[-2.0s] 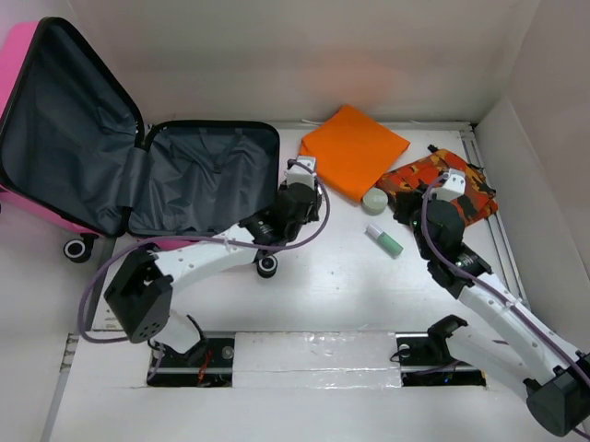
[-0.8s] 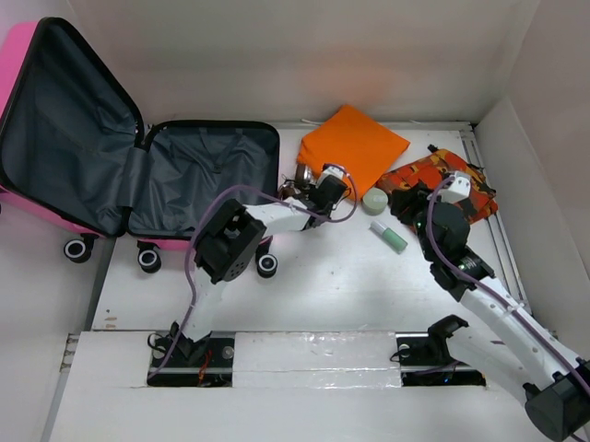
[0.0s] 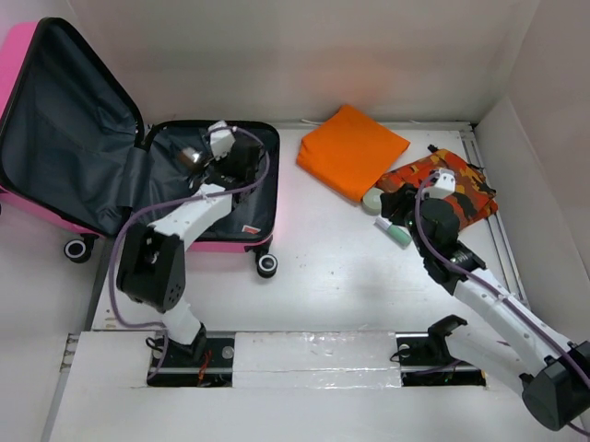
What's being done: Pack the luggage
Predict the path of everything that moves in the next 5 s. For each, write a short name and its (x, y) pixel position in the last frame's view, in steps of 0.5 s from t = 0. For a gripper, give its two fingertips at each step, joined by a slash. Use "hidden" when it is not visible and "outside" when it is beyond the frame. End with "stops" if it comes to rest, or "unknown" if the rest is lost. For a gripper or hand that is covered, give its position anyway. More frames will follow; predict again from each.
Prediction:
brown headphones: (205, 171) (197, 204) stops
green bottle with white cap: (393, 232) (392, 232) (390, 234) (385, 238) (370, 250) (359, 260) (345, 251) (302, 213) (271, 193) (252, 207) (254, 210)
robot's left gripper: (230, 168)/(233, 166) (231, 185)/(258, 173) (293, 217)/(318, 222) (292, 211)/(314, 219) (280, 209)/(302, 216) (279, 209)/(302, 215) (273, 208)/(296, 212) (245, 209)/(267, 208) (235, 210)/(255, 207) (235, 211)/(258, 207) (244, 213)/(269, 210)
robot's right gripper: (384, 193)/(397, 196) (369, 200)/(392, 204) (386, 210)/(410, 218) (373, 230)/(392, 235) (349, 240)/(368, 242) (341, 241)/(352, 241) (342, 240)/(351, 240) (303, 196)/(311, 196) (276, 171)/(284, 170) (246, 199)/(255, 198) (274, 148)/(285, 147)

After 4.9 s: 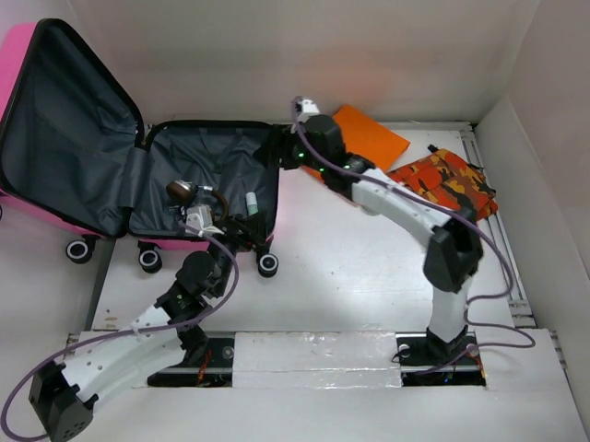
round pale green jar: (374, 201) (374, 201) (374, 201) (374, 199) (370, 195) (363, 196) (362, 198) (362, 199) (355, 216) (299, 213) (244, 196)
robot's left gripper: (240, 213)/(265, 210) (307, 215)/(335, 222) (328, 219)/(354, 226) (303, 210)/(331, 216) (288, 206)/(316, 212) (286, 207)/(314, 212) (288, 209)/(315, 214) (285, 207)/(313, 212) (285, 207)/(313, 212) (247, 206)/(271, 205) (223, 218)/(247, 209)
robot's right gripper: (257, 153)/(275, 152) (363, 198)/(380, 200) (380, 207)/(402, 214) (365, 199)/(389, 206) (359, 197)/(385, 204) (348, 214)/(370, 217) (355, 204)/(383, 208) (349, 205)/(376, 203) (346, 218)/(370, 216) (301, 215)/(324, 208) (234, 200)/(257, 192)

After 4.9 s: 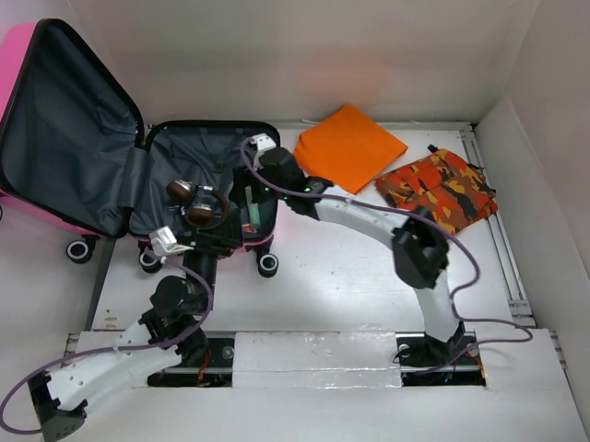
round pale green jar: (244, 195) (243, 199) (242, 204) (242, 207) hidden hidden hidden (242, 207) stops
folded orange cloth: (349, 152) (349, 152) (349, 152) (349, 152) (349, 152) (352, 150) (354, 149) (319, 153) (273, 154) (233, 160) (212, 167)
robot's left gripper: (216, 217)/(238, 208) (229, 216)/(254, 209) (304, 185)/(330, 180) (316, 192)/(338, 180) (318, 190)/(335, 175) (323, 176)/(331, 166) (324, 169)/(327, 168) (299, 123)/(302, 123) (216, 152)/(219, 150) (171, 166)/(173, 164) (152, 173)/(157, 168)
robot's right gripper: (233, 193)/(255, 185) (241, 174)/(268, 167) (361, 180)/(361, 180) (390, 203)/(407, 208) (387, 205)/(403, 207) (391, 203)/(406, 205) (393, 203)/(408, 205) (388, 205)/(403, 208) stops

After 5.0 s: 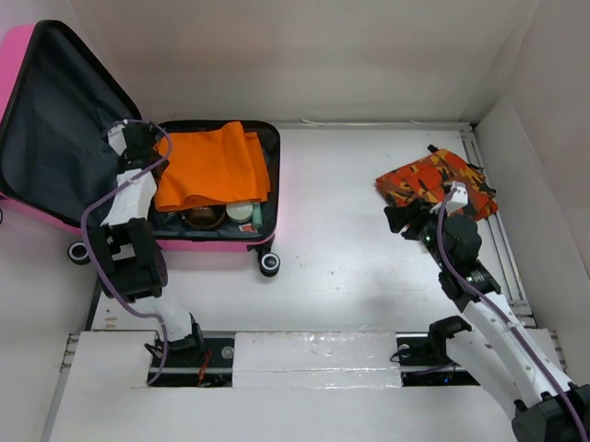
orange camouflage garment: (437, 194) (437, 194) (437, 194) (437, 194) (429, 196) (387, 208) (386, 208) (387, 207) (298, 167) (234, 160) (213, 168)
robot's left gripper: (149, 173)/(157, 165) (245, 131)/(265, 123) (369, 213)/(392, 213) (394, 220)/(413, 219) (397, 219)/(399, 218) (333, 205)/(347, 202) (336, 209)/(353, 207) (350, 201)/(353, 201) (286, 133)/(288, 132) (192, 158)/(195, 156) (156, 169)/(158, 167)
robot's right gripper: (386, 206)/(401, 209) (398, 206)/(398, 206) (433, 205)/(433, 205) (423, 207)/(426, 207) (416, 206)/(419, 207) (408, 206)/(412, 207) (404, 206)/(409, 207) (404, 206)/(409, 207) (405, 206)/(409, 207) (402, 207)/(407, 208) (400, 208)/(404, 208)

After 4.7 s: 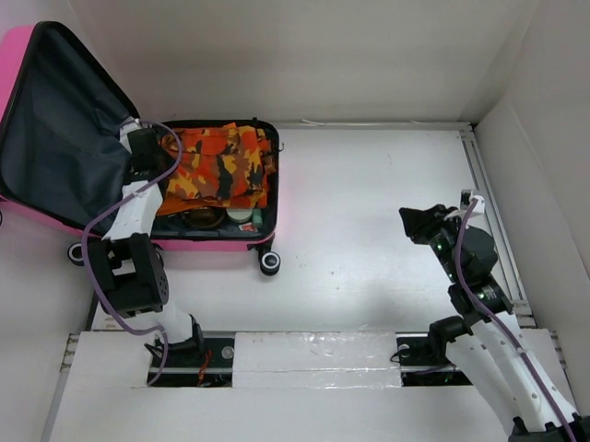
pink suitcase: (131, 155) (131, 155) (131, 155) (131, 155) (131, 155) (131, 155) (148, 153) (171, 160) (192, 172) (200, 179) (203, 179)
orange camouflage garment: (217, 166) (210, 169) (204, 173) (200, 174) (200, 174) (200, 174) (200, 174) hidden hidden hidden hidden
robot's left gripper: (167, 163)/(169, 160) (150, 175)/(152, 173) (127, 189)/(139, 173) (104, 167)/(119, 145) (53, 228)/(70, 189) (32, 231)/(44, 198) (64, 194)/(66, 191) (157, 216)/(185, 208) (292, 193)/(327, 212) (183, 102)/(186, 100) (110, 141)/(112, 139)
robot's right gripper: (401, 207)/(406, 208) (399, 207)/(404, 208) (398, 207)/(403, 208) (384, 213)/(384, 213) (373, 214)/(379, 212) (360, 223)/(366, 220) (351, 225)/(358, 222) (348, 225)/(355, 223) (349, 223)/(357, 221) (354, 222)/(354, 222) (349, 225)/(349, 225)

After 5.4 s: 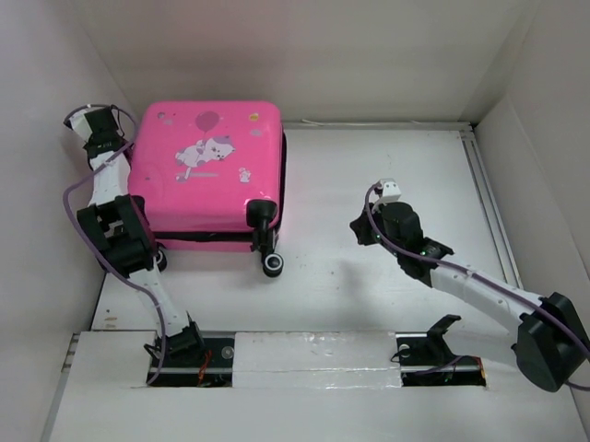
pink suitcase: (205, 179) (280, 191) (292, 189) (295, 184) (297, 187) (297, 187) (294, 188) (298, 187) (306, 187) (315, 185) (318, 183)
robot's left gripper: (121, 155)/(123, 153) (200, 167)/(201, 165) (223, 220)/(224, 218) (240, 246)/(248, 240) (229, 181)/(239, 171) (203, 95)/(213, 85) (210, 179)/(218, 170) (224, 238)/(232, 231) (261, 265)/(271, 261) (289, 259)/(300, 257) (267, 259)/(275, 256)
robot's right gripper: (351, 222)/(351, 222) (366, 196)/(368, 196) (368, 177)/(371, 177) (351, 113)/(369, 113) (390, 177)/(390, 177) (383, 222)/(383, 222) (366, 197)/(366, 197) (359, 139)/(359, 139) (332, 124)/(338, 123) (356, 231)/(360, 227) (354, 253)/(358, 251)

